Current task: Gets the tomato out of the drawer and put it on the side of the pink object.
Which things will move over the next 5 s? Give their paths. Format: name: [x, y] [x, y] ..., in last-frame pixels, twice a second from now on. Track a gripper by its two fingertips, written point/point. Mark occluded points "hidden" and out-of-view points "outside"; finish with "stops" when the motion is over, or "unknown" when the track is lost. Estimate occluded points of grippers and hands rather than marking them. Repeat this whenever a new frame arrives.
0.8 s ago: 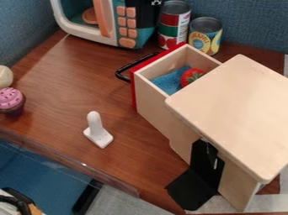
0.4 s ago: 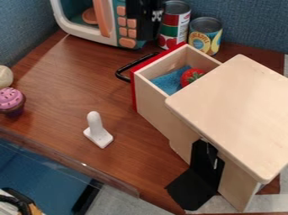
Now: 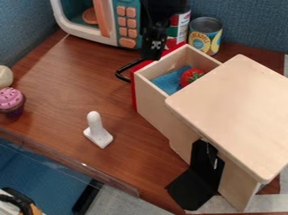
red toy tomato: [193, 80] [193, 80] [193, 80] [193, 80] [193, 80] [193, 81] [190, 80] [180, 61] [140, 54] [105, 74] [68, 91]
wooden drawer with red front: [175, 88] [175, 88] [175, 88] [175, 88] [175, 88] [175, 88] [177, 85] stops
black robot gripper: [152, 59]/[149, 40] [155, 67]/[163, 49] [160, 73]/[174, 54] [168, 76]/[182, 56] [176, 85]/[190, 67] [182, 94]/[195, 75] [182, 92]/[193, 78] [173, 75]/[183, 63] [136, 70]/[143, 57] [103, 89]/[109, 74] [67, 104]/[72, 89]

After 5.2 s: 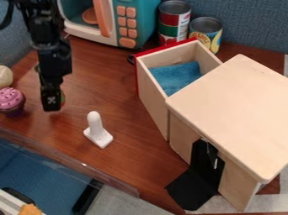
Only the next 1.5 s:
red toy tomato: [53, 97] [37, 110] [32, 112] [32, 113]
black robot gripper: [52, 110]/[58, 95] [36, 122]/[43, 106] [38, 122]/[45, 101] [54, 105]/[59, 85]

